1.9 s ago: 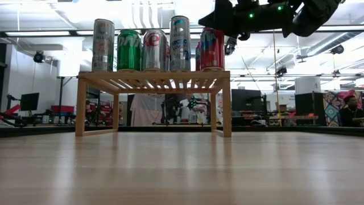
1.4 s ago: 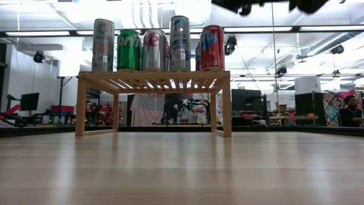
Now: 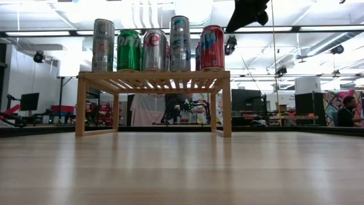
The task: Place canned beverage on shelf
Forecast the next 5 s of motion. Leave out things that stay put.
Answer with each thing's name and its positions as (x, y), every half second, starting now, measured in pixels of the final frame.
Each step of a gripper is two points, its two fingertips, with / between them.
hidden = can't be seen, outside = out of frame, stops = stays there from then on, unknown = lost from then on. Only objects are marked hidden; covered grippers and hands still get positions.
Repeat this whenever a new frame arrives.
robot's right gripper: (227, 32)/(227, 32) (222, 35)/(222, 35) (221, 39)/(221, 39) (221, 40)/(221, 40) (221, 40)/(221, 40) (204, 13)/(204, 13) (198, 27)/(198, 27) (201, 31)/(201, 31) (202, 31)/(202, 31) (202, 29)/(202, 29) (204, 32)/(204, 32)

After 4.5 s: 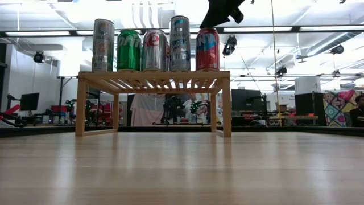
robot's right gripper: (202, 29)/(202, 29) (204, 32)/(204, 32) (203, 25)/(203, 25) (217, 23)/(217, 23) (211, 22)/(211, 22) (203, 24)/(203, 24) (205, 28)/(205, 28) (204, 27)/(204, 27) (201, 31)/(201, 31) stops

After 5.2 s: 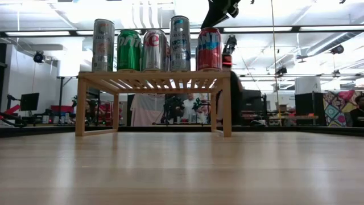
robot's left gripper: outside outside outside outside outside outside outside (148, 11)/(148, 11) (151, 22)/(151, 22) (154, 26)/(154, 26) (154, 26)/(154, 26)
robot's right gripper: (203, 31)/(203, 31) (202, 22)/(202, 22) (228, 17)/(228, 17) (231, 35)/(231, 35) (223, 24)/(223, 24) (218, 8)/(218, 8) (215, 2)/(215, 2) stops

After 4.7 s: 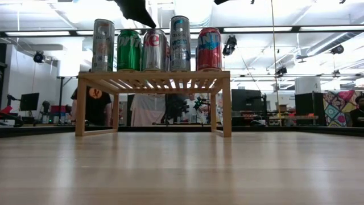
robot's left gripper: (154, 26)/(154, 26) (154, 25)/(154, 25) (155, 24)/(155, 24) (129, 6)/(129, 6) outside outside outside outside outside (63, 2)/(63, 2) (69, 36)/(69, 36)
robot's right gripper: (215, 4)/(215, 4) (215, 4)/(215, 4) (215, 4)/(215, 4) (216, 5)/(216, 5) (216, 0)/(216, 0) outside outside outside outside outside (284, 38)/(284, 38)

